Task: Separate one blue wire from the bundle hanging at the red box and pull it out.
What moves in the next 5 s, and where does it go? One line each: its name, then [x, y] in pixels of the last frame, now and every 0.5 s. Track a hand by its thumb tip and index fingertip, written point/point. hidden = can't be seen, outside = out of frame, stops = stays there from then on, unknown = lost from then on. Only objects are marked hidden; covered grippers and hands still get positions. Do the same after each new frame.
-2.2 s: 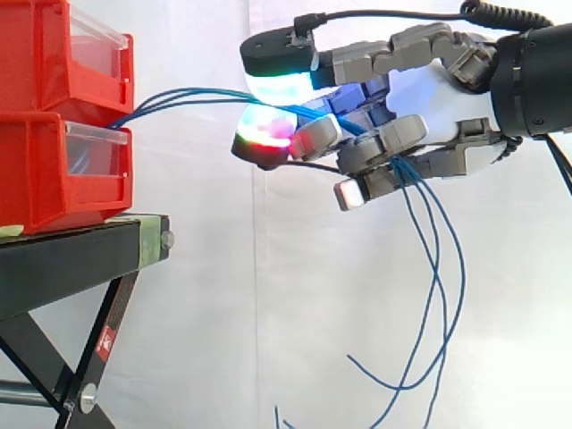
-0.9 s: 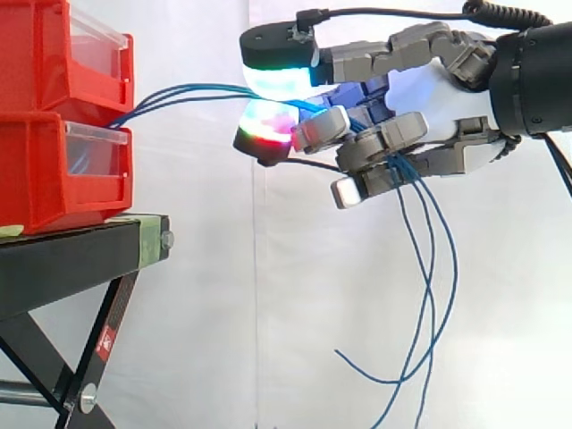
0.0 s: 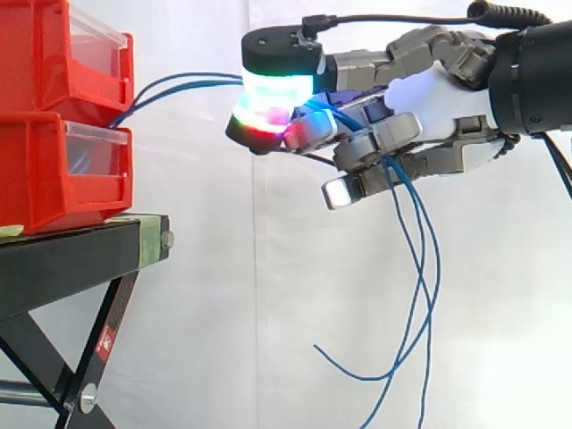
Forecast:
blue wire: [414, 190] [413, 190] [416, 187] [418, 187] [420, 188] [421, 188] [421, 189] [423, 186] [427, 183] [433, 184] [436, 182]
blue wire: [409, 187] [406, 188] [412, 188] [417, 189] [419, 191] [417, 191] [412, 190] [416, 188] [415, 187] [417, 187] [421, 185]
five-fingered robot hand: [267, 92]/[256, 105] [266, 63]/[256, 104] [265, 75]/[256, 107] [264, 83]/[256, 110] [264, 88]/[253, 113] [265, 105]/[249, 110] [266, 110]/[247, 103] [263, 89]/[248, 103] [262, 83]/[250, 102] [262, 84]/[250, 103] [263, 74]/[253, 101]

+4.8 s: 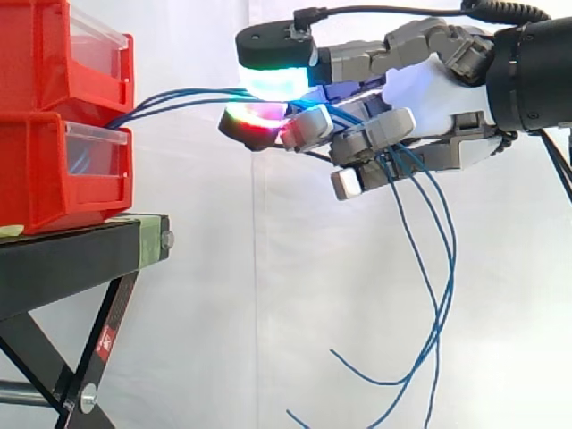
five-fingered robot hand: [262, 84]/[250, 104] [263, 62]/[255, 99] [264, 44]/[258, 96] [263, 37]/[259, 95] [262, 49]/[256, 94] [260, 54]/[254, 92] [259, 59]/[251, 90] [259, 63]/[251, 95] [260, 69]/[253, 106] [261, 74]/[256, 117] [258, 65]/[253, 108]

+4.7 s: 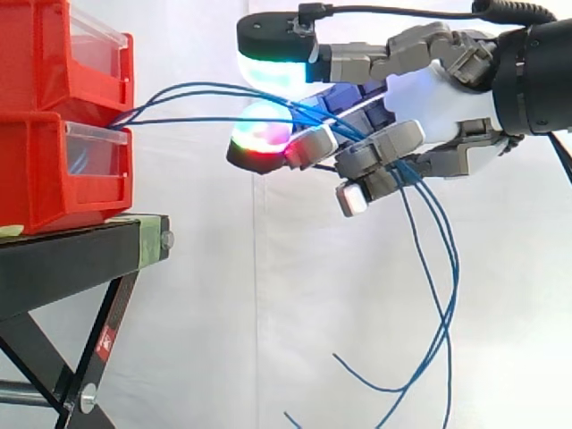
blue wire: [433, 196] [422, 179] [420, 170] [421, 170] [424, 167] [424, 171] [424, 174] [418, 171] stops
blue wire: [424, 196] [415, 179] [411, 173] [412, 173] stops
blue wire: [404, 197] [394, 182] [391, 174] [394, 174] [395, 174] [393, 176] [391, 178] [391, 177] [391, 177] [393, 177] [396, 177]
five-fingered robot hand: [261, 76]/[256, 122] [255, 55]/[249, 97] [252, 36]/[246, 86] [256, 46]/[248, 88] [254, 60]/[248, 90] [255, 77]/[245, 93] [256, 94]/[242, 97] [250, 49]/[242, 94] [253, 68]/[243, 94] [253, 40]/[243, 92] [255, 51]/[244, 93]

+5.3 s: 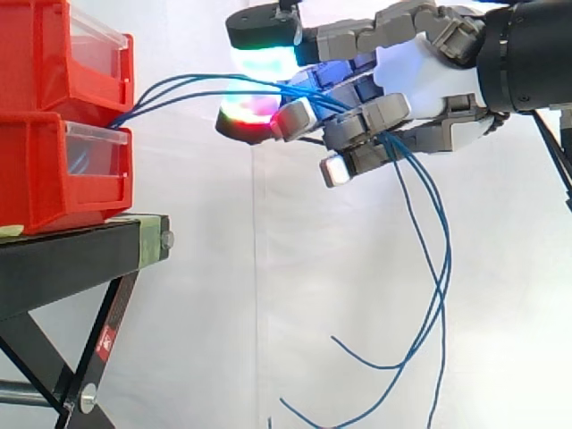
blue wire: [423, 169] [423, 173] [423, 175] [421, 169] [423, 167] [427, 172] [427, 182] stops
five-fingered robot hand: [255, 63]/[245, 94] [254, 76]/[243, 98] [254, 82]/[241, 99] [253, 64]/[241, 90] [255, 52]/[242, 85] [258, 65]/[243, 90] [261, 75]/[244, 100] [262, 78]/[245, 103] [259, 73]/[243, 100] stops

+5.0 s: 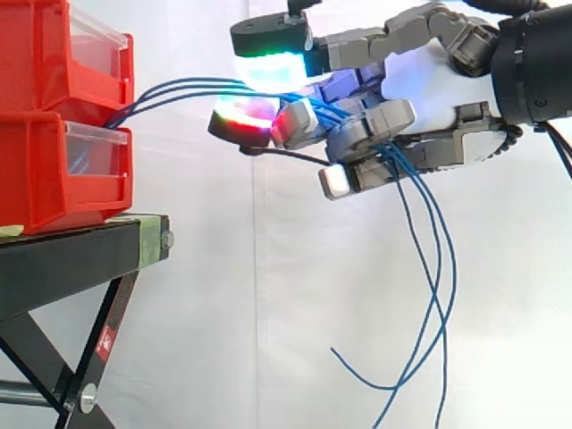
blue wire: [423, 182] [422, 183] [423, 184] [422, 183] [425, 186] [427, 185] [422, 186] [415, 191] [394, 192] [380, 190] [374, 193]
blue wire: [416, 181] [420, 183] [420, 183] [418, 183] [418, 183] [416, 183] [408, 185] [396, 187] [391, 190] [374, 189] [368, 191]
blue wire: [399, 184] [400, 184] [401, 185] [401, 185] [401, 185] [401, 185] [400, 186] [395, 190] [391, 193] [372, 192] [366, 194]
five-fingered robot hand: [259, 72]/[243, 100] [262, 47]/[247, 97] [260, 39]/[250, 97] [259, 53]/[251, 98] [259, 62]/[252, 99] [259, 62]/[253, 99] [259, 61]/[252, 98] [257, 55]/[250, 95] [257, 55]/[250, 95] [257, 56]/[248, 95] [258, 48]/[245, 97]

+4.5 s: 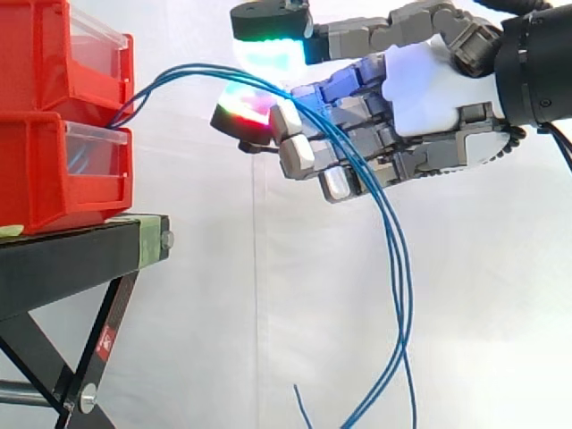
blue wire: [380, 190] [374, 193] [368, 195] [364, 198] [361, 200] [358, 201] [357, 202] [355, 202] [353, 205] [346, 211] [255, 235]
blue wire: [374, 189] [368, 191] [363, 193] [359, 194] [355, 193] [351, 193] [349, 193] [348, 193] [345, 194] [338, 194] [337, 194]
blue wire: [372, 192] [366, 194] [359, 196] [354, 196] [353, 196] [351, 196] [348, 197] [345, 197] [341, 198] [332, 198] [316, 199]
five-fingered robot hand: [257, 56]/[248, 95] [258, 48]/[245, 97] [258, 40]/[242, 98] [259, 46]/[241, 97] [259, 60]/[240, 97] [259, 67]/[240, 96] [259, 59]/[240, 95] [258, 49]/[240, 94] [259, 69]/[240, 94] [259, 76]/[239, 93] [261, 81]/[238, 92]

